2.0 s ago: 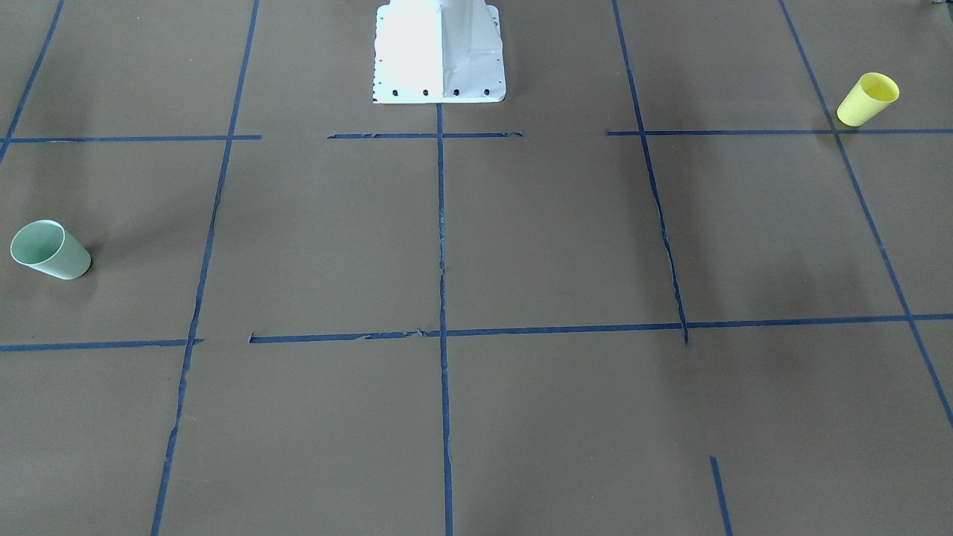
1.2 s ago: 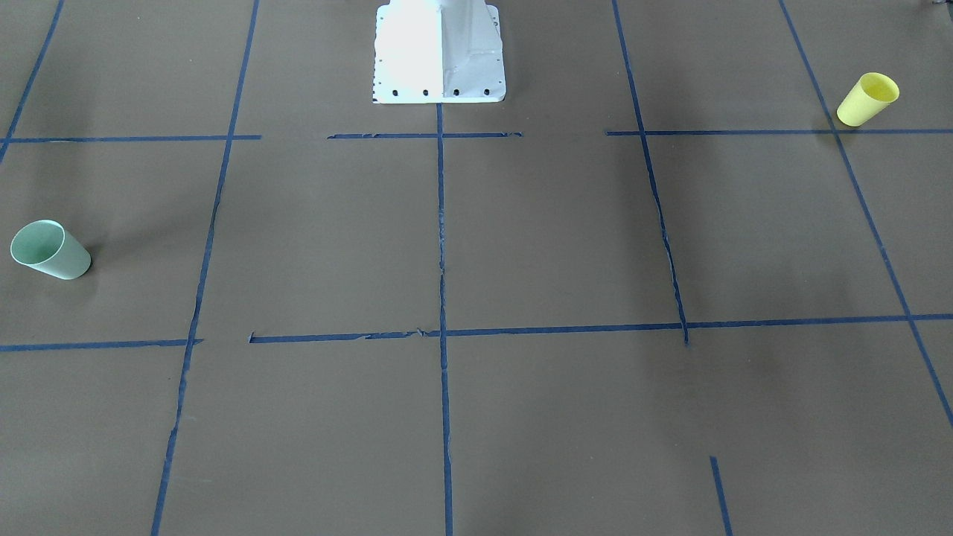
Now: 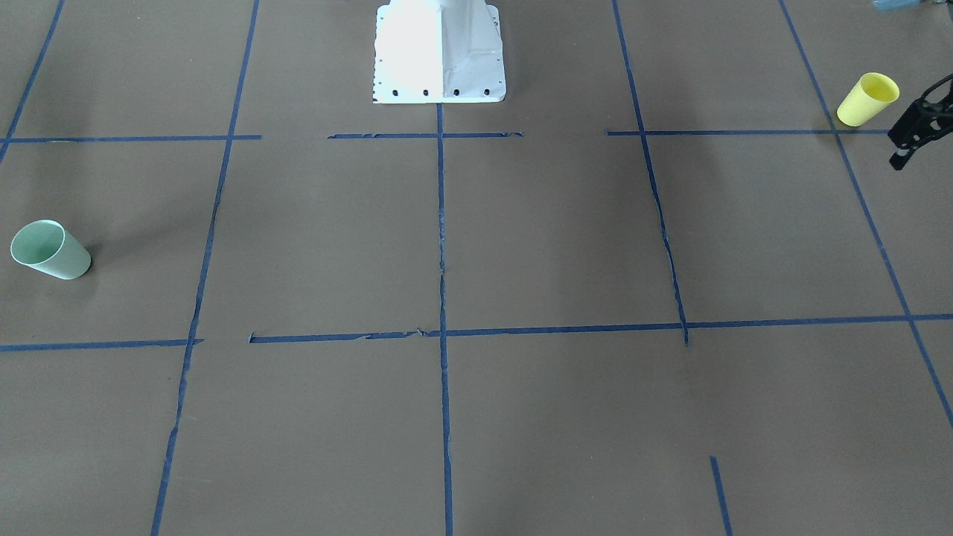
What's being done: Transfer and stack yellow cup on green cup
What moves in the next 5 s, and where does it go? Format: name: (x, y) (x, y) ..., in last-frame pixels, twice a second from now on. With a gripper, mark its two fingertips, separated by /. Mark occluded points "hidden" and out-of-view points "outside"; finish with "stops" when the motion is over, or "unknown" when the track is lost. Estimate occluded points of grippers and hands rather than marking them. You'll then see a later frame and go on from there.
yellow cup: (868, 100) (868, 100) (868, 100) (868, 100) (868, 100) (868, 100) (868, 100) (873, 99) (880, 97) (888, 95) hidden
robot's left gripper: outside/(897, 167) (892, 168)/(844, 191) (897, 152)/(870, 185) (909, 126)/(906, 162) (867, 96)/(874, 131) (842, 78)/(851, 112) (854, 80)/(863, 114) (864, 84)/(872, 118) (874, 90)/(879, 116) (889, 88)/(895, 115) outside

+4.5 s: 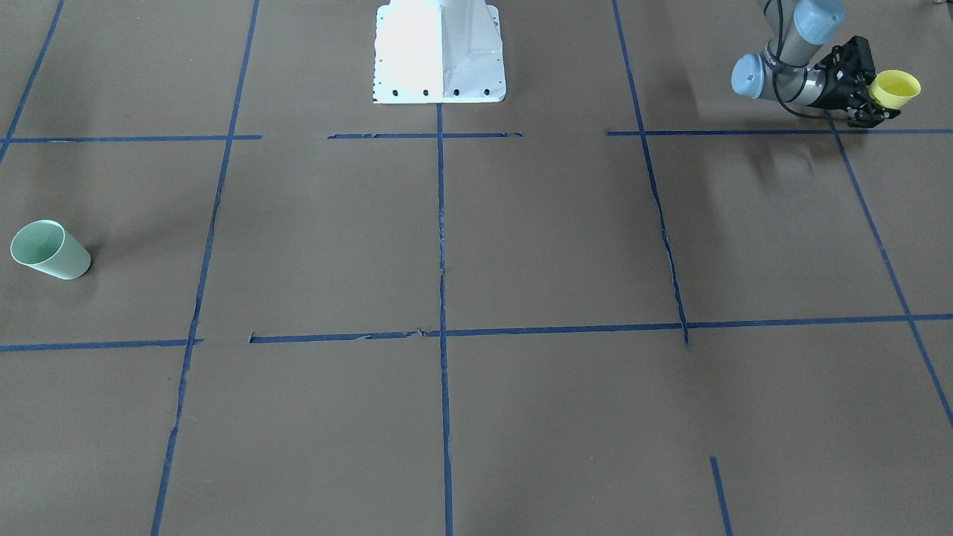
yellow cup: (888, 95) hidden hidden hidden hidden hidden hidden (721, 250) (607, 238) (493, 226) (463, 228)
robot's left gripper: (889, 88)/(895, 115) outside outside outside outside outside outside/(897, 263) (668, 283)/(619, 260) (539, 259)/(491, 247) (494, 249)/(444, 246) (483, 261)/(434, 261)
robot's right gripper: outside outside outside outside outside outside outside outside (53, 210)/outside (192, 224)/(125, 226) (309, 251)/(238, 245)

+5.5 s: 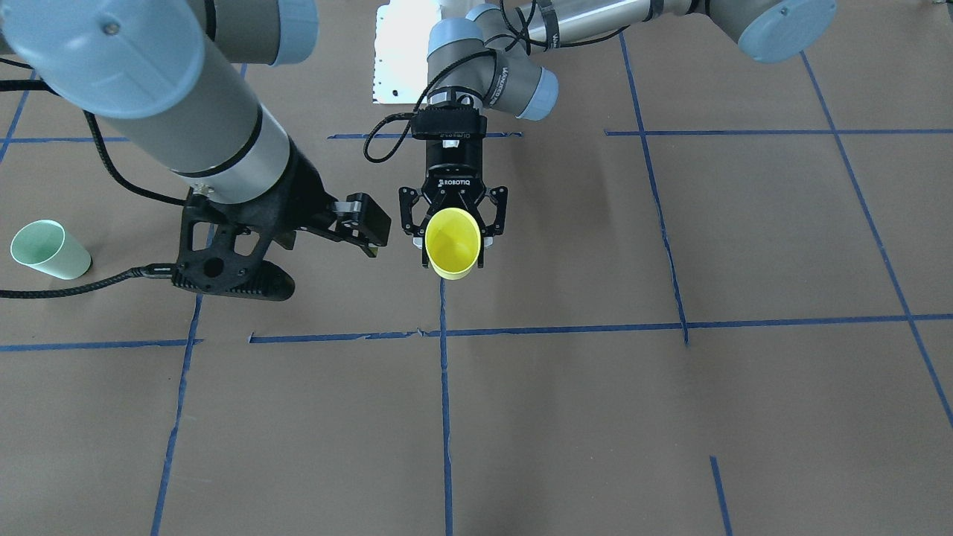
yellow cup: (453, 243) (453, 243) (453, 243) (453, 241) (453, 240) (453, 239) (453, 238) (461, 240) (469, 241) (400, 242) (287, 232)
robot's left gripper: (477, 266)/(429, 266) (474, 265)/(426, 265) (475, 265)/(427, 265) (475, 265)/(427, 265) (475, 265)/(427, 264) (476, 265)/(428, 264) (477, 265)/(429, 264) (487, 262)/(424, 261) (502, 268)/(440, 268) (507, 272)/(445, 272) (552, 314)/(483, 307)
robot's right gripper: (405, 253)/(330, 247) (449, 256)/(378, 249) (452, 248)/(388, 245) (446, 242)/(389, 242) (450, 237)/(398, 238) (443, 236)/(412, 237) (428, 238)/(426, 238) (426, 240)/(424, 240) (436, 232)/(434, 232) (395, 231)/(393, 231) (249, 234)/(248, 234)

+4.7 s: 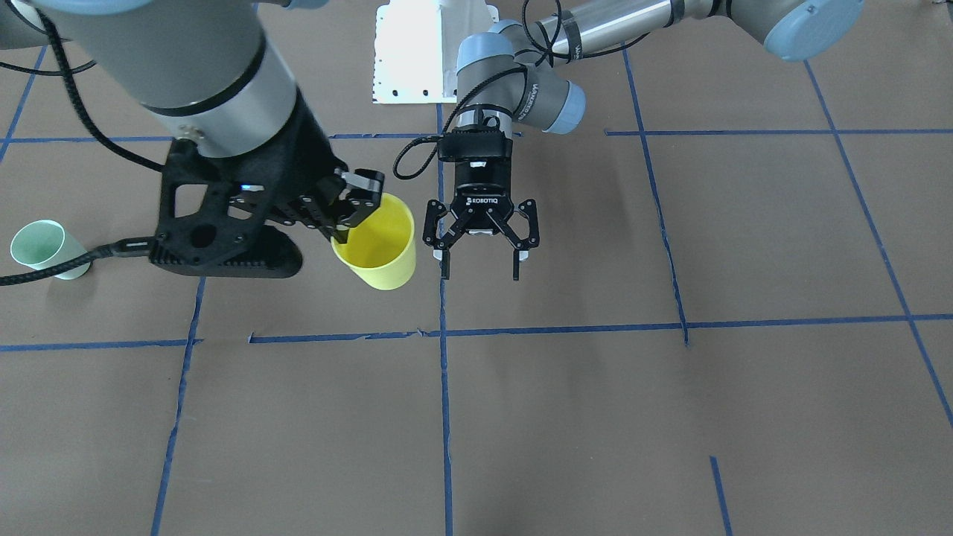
yellow cup: (377, 243) (241, 227) (106, 211) (35, 200) (11, 201) (5, 209) (21, 224) (36, 239) stops
robot's left gripper: (513, 279)/(449, 278) (589, 334)/(518, 325) (684, 371)/(611, 363) (725, 341)/(656, 339) (766, 291)/(705, 286) (765, 279)/(706, 278) (763, 276)/(704, 274) (762, 275)/(703, 273) (759, 273)/(701, 270) (822, 264)/(762, 251) outside/(908, 210)
robot's right gripper: (351, 235)/(348, 235) (195, 226)/(193, 226) (63, 209)/(61, 209) outside outside outside outside outside (17, 220)/outside outside outside

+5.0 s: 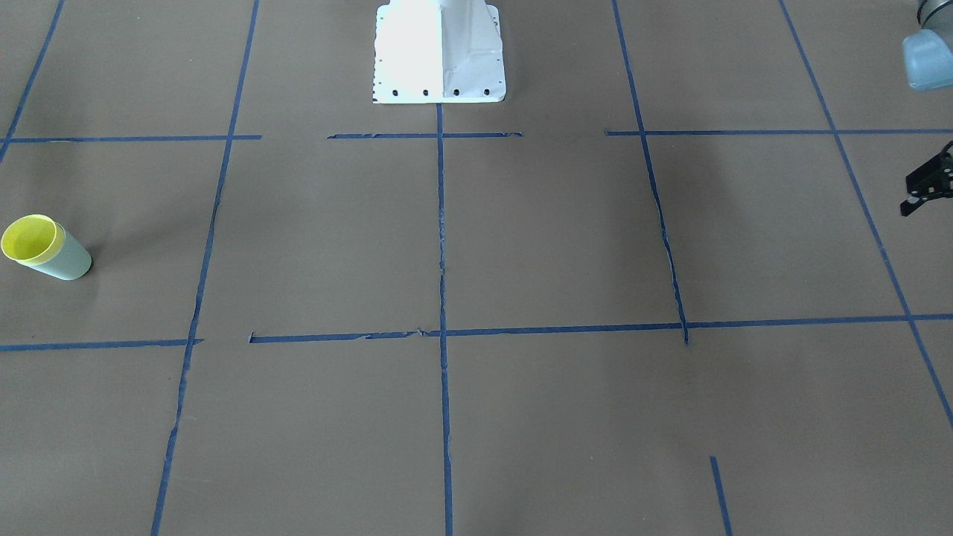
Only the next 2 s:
robot's left gripper: outside/(908, 210) outside outside stops

